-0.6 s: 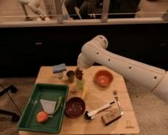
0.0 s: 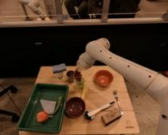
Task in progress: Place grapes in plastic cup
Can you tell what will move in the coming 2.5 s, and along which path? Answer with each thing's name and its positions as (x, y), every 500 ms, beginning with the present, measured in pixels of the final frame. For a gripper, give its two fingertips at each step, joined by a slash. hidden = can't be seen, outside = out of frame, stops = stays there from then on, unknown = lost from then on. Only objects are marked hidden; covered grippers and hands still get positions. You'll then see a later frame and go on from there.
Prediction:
bunch of dark red grapes: (78, 76) (78, 77) (78, 79) (79, 79) stops
robot's right gripper: (78, 70)/(77, 69) (78, 71)/(78, 70) (78, 72)/(78, 71) (80, 73)/(80, 73) (82, 77)/(79, 71) (84, 81)/(78, 67)

